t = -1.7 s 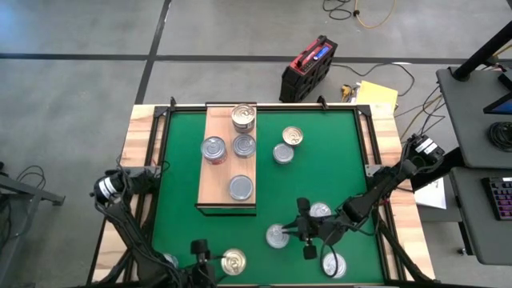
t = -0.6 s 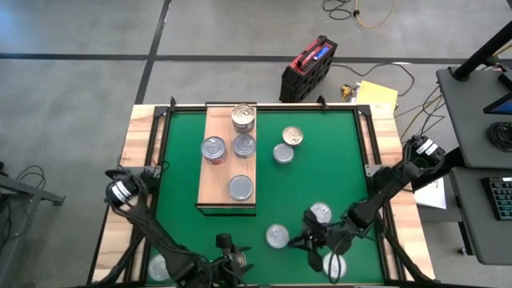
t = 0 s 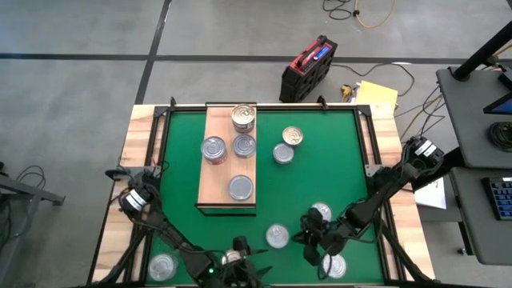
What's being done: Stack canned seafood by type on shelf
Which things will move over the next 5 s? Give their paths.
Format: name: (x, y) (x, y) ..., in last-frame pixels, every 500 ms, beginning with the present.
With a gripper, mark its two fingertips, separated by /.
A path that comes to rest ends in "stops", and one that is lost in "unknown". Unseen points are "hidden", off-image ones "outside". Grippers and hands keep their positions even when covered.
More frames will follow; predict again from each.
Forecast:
blue-label tuna can: (278, 236) (278, 236) (278, 236) (278, 236) (278, 236) (277, 236) (276, 237) (273, 239) stops
robot's left gripper: (268, 251)/(271, 266) (273, 244)/(277, 258) (274, 240)/(278, 254) (276, 242)/(277, 244) (276, 244)/(276, 244) (274, 245)/(274, 245) stops
robot's right gripper: (292, 240)/(292, 239) (292, 228)/(292, 228) (292, 227)/(292, 227) (291, 226)/(292, 226) (288, 228)/(288, 228) (287, 228)/(287, 228) (286, 233)/(287, 229) (282, 239)/(286, 226) (281, 241)/(284, 227) (277, 250)/(276, 234) (275, 248)/(274, 239)

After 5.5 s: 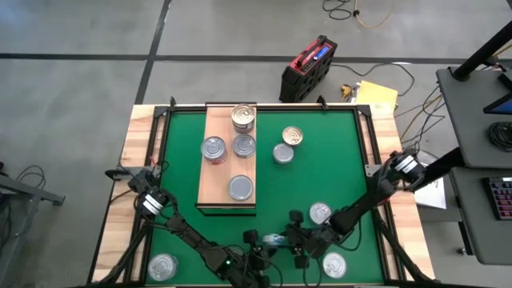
blue-label tuna can: (274, 239) (280, 237) (277, 245) (277, 250) (277, 254) (276, 250) (270, 232) (268, 233) (265, 234) stops
robot's left gripper: (276, 251)/(276, 251) (275, 255)/(276, 260) (260, 265)/(262, 274) (261, 270)/(262, 277) outside (267, 271)/(267, 278) (241, 252)/(242, 259) (239, 243)/(240, 250) (236, 239)/(238, 247) (233, 234)/(237, 250) (235, 234)/(239, 249)
robot's right gripper: (278, 245)/(277, 238) (284, 242)/(283, 235) (282, 251)/(281, 243) (283, 259)/(281, 251) (284, 260)/(281, 252) (282, 257)/(280, 249) (275, 236)/(274, 227) (269, 241)/(268, 232) stops

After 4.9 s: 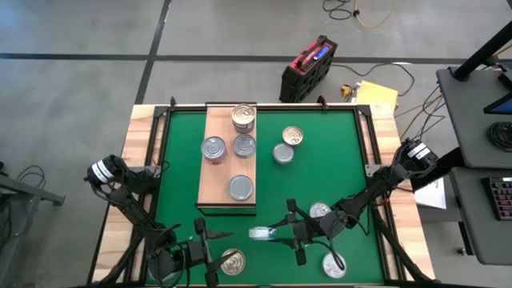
blue-label tuna can: (262, 234) (258, 239) (253, 244) (252, 243) (250, 241) (244, 233) (236, 226) (228, 222) (216, 206) (203, 187) (204, 187)
robot's left gripper: (233, 234)/(237, 250) (243, 231)/(247, 247) (245, 234)/(248, 250) (246, 238)/(248, 247) (245, 234)/(247, 242) (240, 228)/(243, 236) (228, 223)/(232, 230) (222, 223)/(225, 230) (206, 202)/(210, 209) (199, 187)/(200, 192) (200, 188)/(201, 192)
robot's right gripper: (268, 239)/(266, 230) (266, 245)/(264, 236) (258, 249)/(256, 240) (257, 248)/(255, 239) (257, 250)/(255, 235) (255, 243)/(254, 227) (256, 243)/(255, 224) (259, 236)/(258, 217) (260, 232)/(260, 213) stops

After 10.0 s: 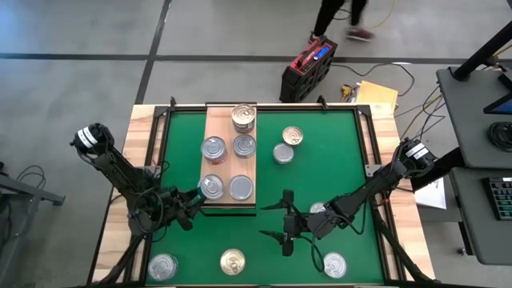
robot's left gripper: (202, 189)/(206, 197) (202, 190)/(206, 199) (202, 189)/(206, 198) (202, 189)/(206, 198) (202, 190)/(207, 199) (203, 190)/(207, 199) (203, 190)/(207, 200) (204, 191)/(208, 201) (204, 193)/(208, 202) (203, 191)/(209, 205) (205, 195)/(210, 209)

